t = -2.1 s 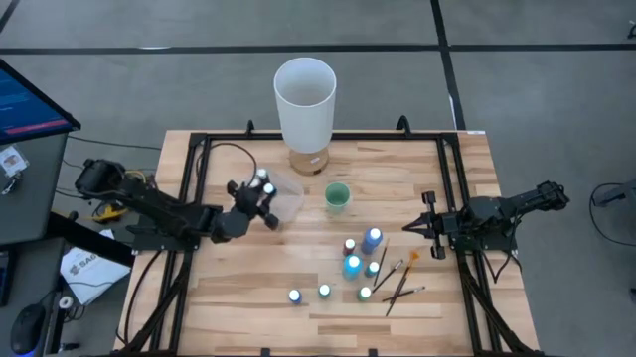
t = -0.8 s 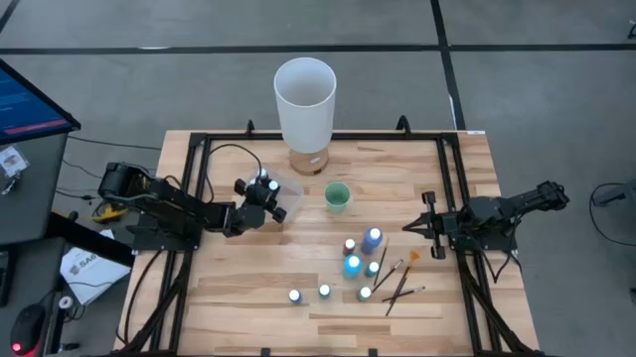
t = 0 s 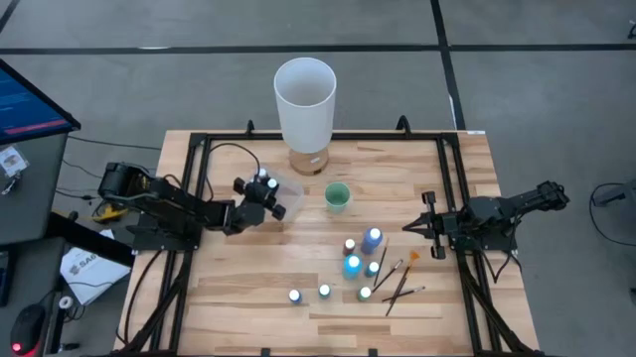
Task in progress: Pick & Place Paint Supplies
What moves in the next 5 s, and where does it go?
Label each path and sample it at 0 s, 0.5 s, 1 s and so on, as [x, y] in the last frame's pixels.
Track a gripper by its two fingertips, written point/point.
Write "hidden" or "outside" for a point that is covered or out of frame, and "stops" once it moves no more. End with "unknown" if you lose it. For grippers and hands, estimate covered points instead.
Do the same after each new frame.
robot's left gripper: [273, 180]/[278, 184] [269, 181]/[276, 185] [269, 180]/[276, 184] [268, 180]/[276, 185] [270, 181]/[279, 186] [279, 183]/[285, 191] [294, 211]/[296, 216] [318, 253]/[315, 271] [333, 281]/[326, 301] [327, 274]/[320, 293] [297, 284]/[290, 305]

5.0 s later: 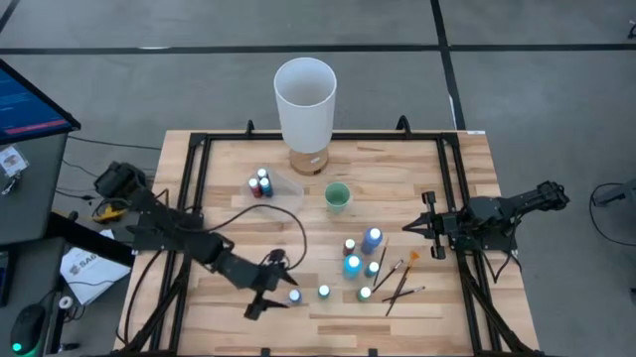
small blue paint bottle: [295, 297] [295, 297] [295, 297] [296, 295] [294, 282] [278, 232] [264, 200] [258, 197] stops
robot's left gripper: [297, 284]/[290, 305] [293, 279]/[287, 299] [298, 284]/[293, 304] [300, 284]/[296, 300] [302, 283]/[301, 289] [272, 203]/[275, 207] [259, 195]/[263, 198] [254, 193]/[259, 197] [255, 188]/[259, 191] stops

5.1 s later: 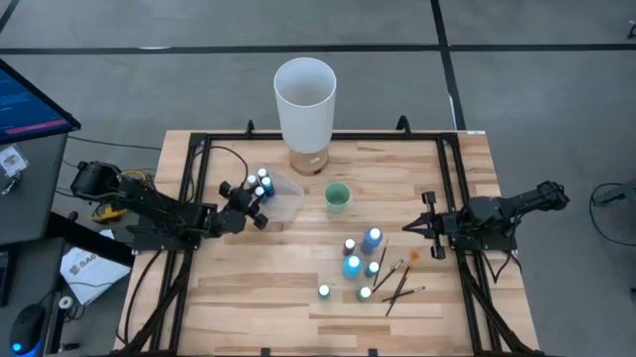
robot's left gripper: [260, 188]/[264, 192] [260, 188]/[264, 192] [259, 187]/[265, 193] [259, 187]/[265, 192] [256, 184]/[264, 190] [259, 180]/[269, 189] [294, 205]/[298, 220] [313, 257]/[310, 275] [317, 275]/[312, 297] [328, 279]/[322, 301] [334, 282]/[328, 303]

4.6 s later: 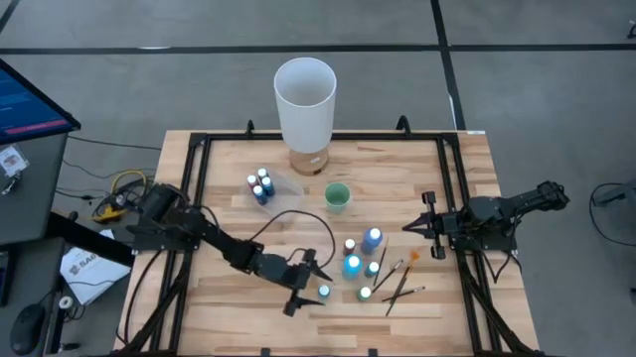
green paint bottle: [324, 292] [324, 292] [327, 280] [304, 229] [273, 193] [267, 199] stops
robot's left gripper: [331, 283]/[324, 305] [333, 283]/[328, 303] [331, 288]/[329, 293] [312, 219]/[315, 224] [274, 186]/[278, 190] [269, 191]/[273, 195] [269, 193]/[273, 197] [266, 194]/[270, 198] [263, 194]/[269, 199] stops

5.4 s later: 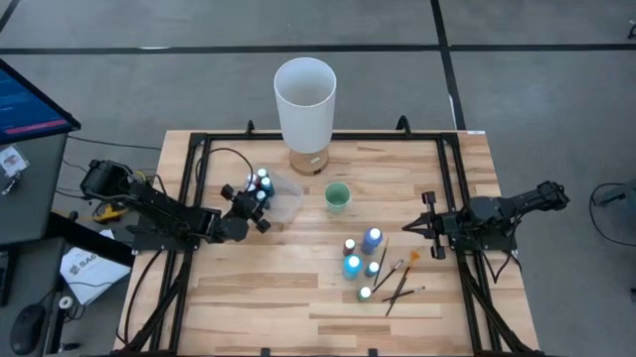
robot's left gripper: [261, 189]/[267, 195] [261, 189]/[268, 195] [261, 188]/[268, 194] [255, 178]/[264, 186] [265, 199]/[267, 209] [280, 232]/[277, 248] [260, 237]/[255, 250] [233, 241]/[233, 241] [235, 257]/[235, 257] [218, 238]/[218, 238] [230, 252]/[230, 252]
robot's right gripper: [401, 229]/[401, 229] [401, 229]/[401, 229] [401, 229]/[401, 229] [401, 229]/[401, 229] [401, 229]/[401, 229] [401, 229]/[401, 229] [401, 229]/[401, 229] [402, 227]/[402, 227] [404, 228]/[404, 228] [406, 225]/[406, 225] [416, 200]/[414, 195]

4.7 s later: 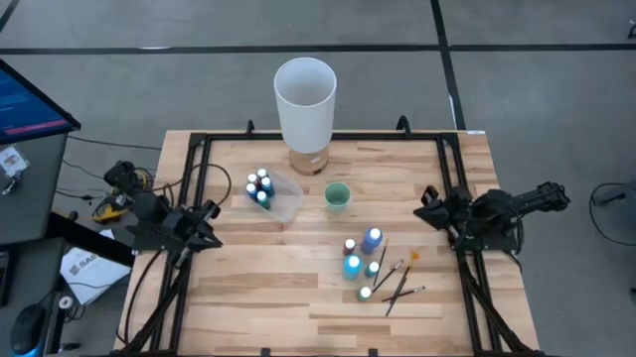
large dark blue paint bottle: [371, 241] [371, 241] [371, 241] [371, 240] [370, 239] [369, 237] [359, 212] [336, 192] [308, 187] [280, 182] [279, 183]
robot's right gripper: [413, 212]/[413, 212] [397, 205]/[397, 195] [372, 237]/[374, 219] [372, 242]/[375, 224] [367, 243]/[369, 225] [366, 236]/[368, 228] [356, 212]/[358, 205] [335, 186]/[338, 179] [285, 188]/[287, 179] [272, 179]/[274, 172] [273, 178]/[275, 171]

